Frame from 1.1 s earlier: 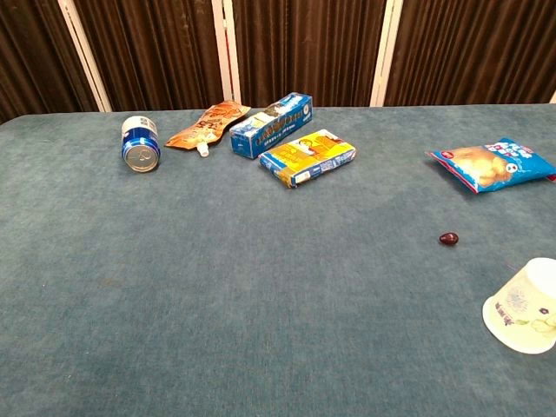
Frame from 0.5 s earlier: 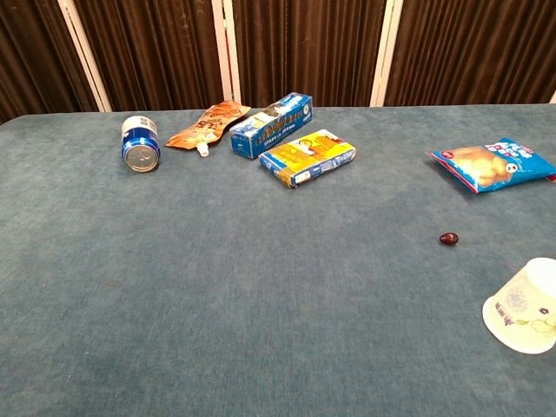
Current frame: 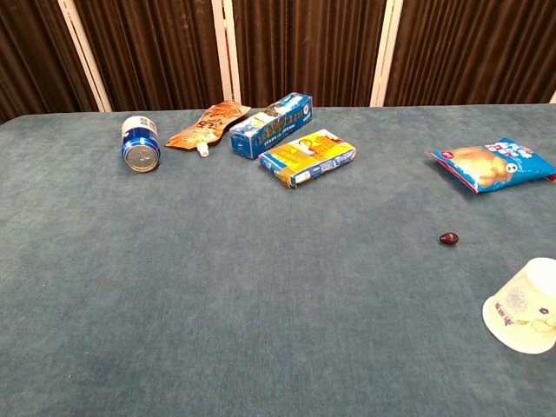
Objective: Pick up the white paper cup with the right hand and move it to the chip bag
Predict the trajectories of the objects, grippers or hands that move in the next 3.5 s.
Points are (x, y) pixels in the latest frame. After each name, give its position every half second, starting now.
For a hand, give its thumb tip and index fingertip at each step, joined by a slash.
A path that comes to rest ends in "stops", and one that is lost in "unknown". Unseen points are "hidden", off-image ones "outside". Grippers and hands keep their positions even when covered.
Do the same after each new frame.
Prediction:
white paper cup: (531, 305) (531, 305) (534, 309) (530, 295) (497, 238) (473, 219) (469, 220) (467, 222)
right robot hand: outside (554, 313)/(552, 225) (554, 319)/(525, 263) (548, 303)/(519, 269) (510, 244)/(485, 213) (480, 224)/(463, 196) (480, 226)/(455, 175) (526, 209)/(491, 147)

